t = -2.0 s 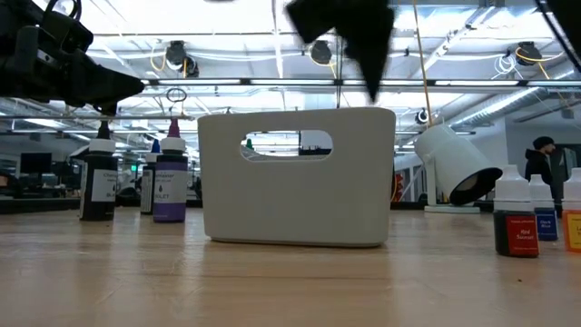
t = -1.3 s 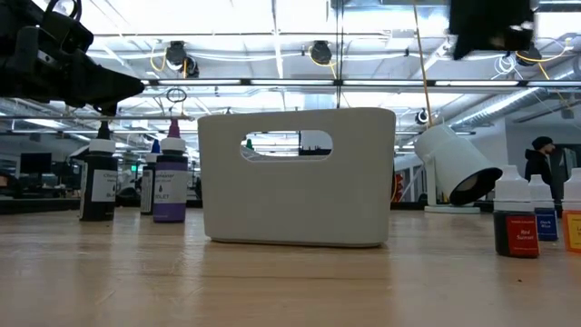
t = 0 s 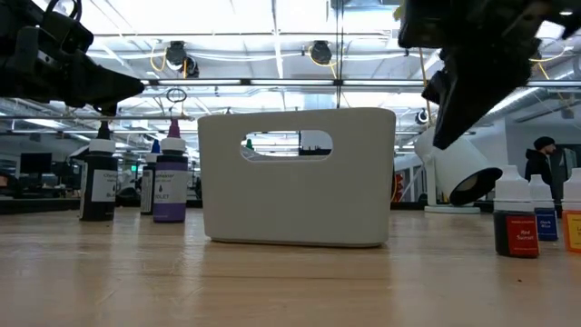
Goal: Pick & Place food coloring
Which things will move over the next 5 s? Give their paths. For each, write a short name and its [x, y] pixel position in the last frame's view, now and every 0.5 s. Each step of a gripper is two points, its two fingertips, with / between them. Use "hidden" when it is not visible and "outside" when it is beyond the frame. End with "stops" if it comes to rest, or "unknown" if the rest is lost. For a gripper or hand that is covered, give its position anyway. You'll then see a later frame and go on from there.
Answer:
dark blue food coloring bottle: [543, 209] [543, 209] [543, 209] [543, 209] [543, 209] [543, 209] [543, 209] [543, 209] [542, 209] [518, 192] [479, 163]
robot's right gripper: [434, 136]/[433, 137] [500, 134]/[489, 143] [544, 145]/[531, 155] [532, 168]/[517, 175] [523, 166]/[507, 173] [533, 184]/[515, 189] [535, 192]/[517, 195] [536, 194]/[519, 196] [535, 195]/[522, 196] [522, 193]/[517, 194] [473, 149]/[470, 151]

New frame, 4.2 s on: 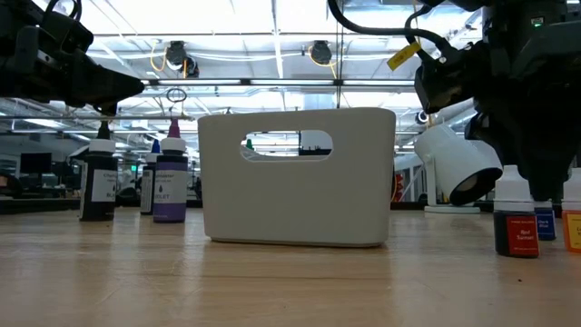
dark blue food coloring bottle: [541, 209] [502, 181] [430, 99] [333, 3] [297, 45] [292, 150] hidden hidden hidden hidden hidden
robot's right gripper: [532, 195]/[523, 196] [514, 192]/[509, 193] [427, 86]/[425, 90] outside [289, 32]/[289, 36] [293, 143]/[292, 144] [277, 182]/[277, 181] [280, 203]/[279, 202] [276, 209]/[273, 207] [272, 186]/[269, 185] [294, 38]/[295, 53]

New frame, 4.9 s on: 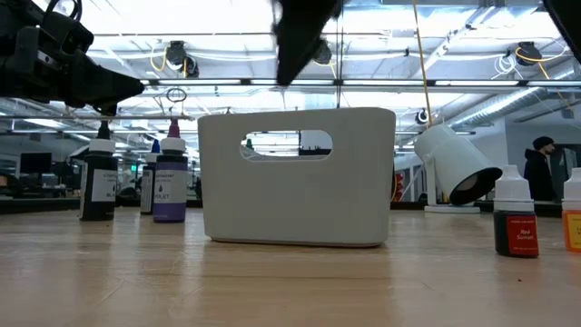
robot's right gripper: [282, 75]/[281, 86] outside [470, 104]/[461, 101] outside outside outside [577, 97]/[576, 108] outside outside [549, 58]/[549, 58] outside

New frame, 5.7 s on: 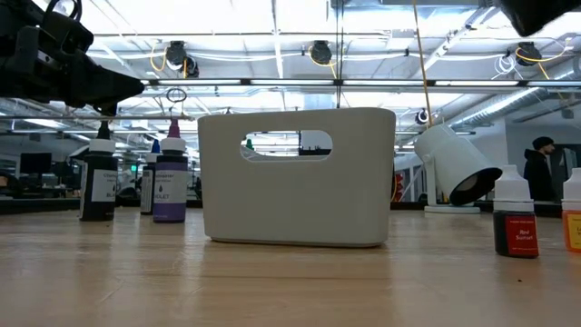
orange food coloring bottle: hidden hidden hidden hidden hidden hidden hidden hidden [450, 64] [413, 75] [351, 93]
robot's right gripper: outside outside outside outside outside outside outside outside [529, 69]/[529, 74] [371, 48]/[371, 52] [300, 55]/[301, 59]

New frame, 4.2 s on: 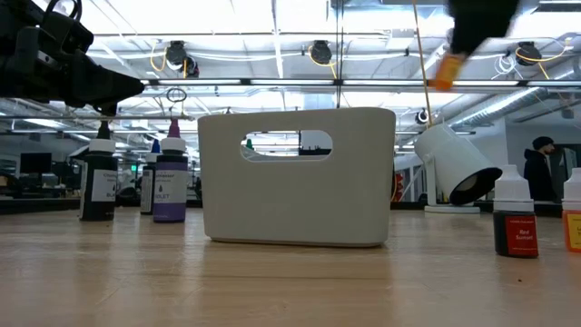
orange food coloring bottle: [450, 64] [388, 82] [326, 100] hidden hidden hidden hidden hidden hidden hidden hidden
robot's right gripper: [451, 54]/[451, 59] [343, 43]/[343, 46] [298, 82]/[300, 85] [318, 133]/[320, 136] [350, 151]/[351, 153] [355, 180]/[356, 181] [362, 200]/[362, 201] [360, 199]/[361, 201] [356, 168]/[358, 173] [415, 91]/[417, 101] [549, 129]/[544, 130]

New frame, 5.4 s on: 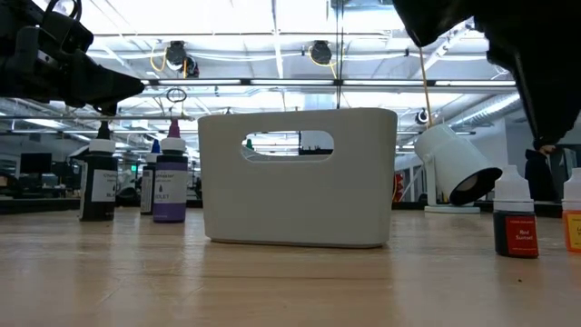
yellow-labeled orange food coloring bottle: [578, 212] [579, 212] [579, 212] [579, 212] [579, 212] [579, 212] [579, 213] [579, 213] [540, 134] [373, 66] [310, 46]
robot's right gripper: [546, 142]/[542, 140] outside/[577, 183] outside/[579, 194] outside outside outside outside/[574, 195] outside/[579, 209] [531, 132]/[528, 133] [369, 57]/[370, 62] [305, 42]/[306, 45]

